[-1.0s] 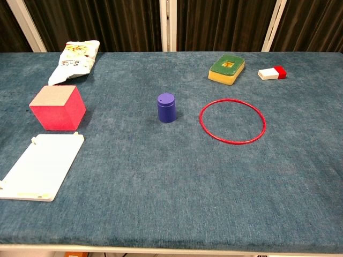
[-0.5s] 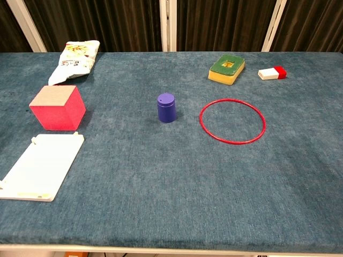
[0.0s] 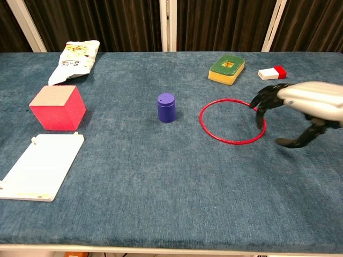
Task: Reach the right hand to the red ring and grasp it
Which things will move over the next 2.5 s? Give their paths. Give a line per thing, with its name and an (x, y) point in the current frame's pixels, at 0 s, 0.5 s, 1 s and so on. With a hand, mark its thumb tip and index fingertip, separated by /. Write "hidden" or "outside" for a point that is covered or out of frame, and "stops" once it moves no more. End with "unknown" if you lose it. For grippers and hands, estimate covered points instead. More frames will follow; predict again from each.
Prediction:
red ring: (232, 121) (232, 121) (233, 118) (239, 100) (199, 79) (173, 91)
right hand: (276, 141)/(260, 127) (262, 144)/(253, 138) (257, 141)/(254, 138) (261, 131)/(258, 128) (226, 109)/(223, 106) (205, 117)/(178, 89)

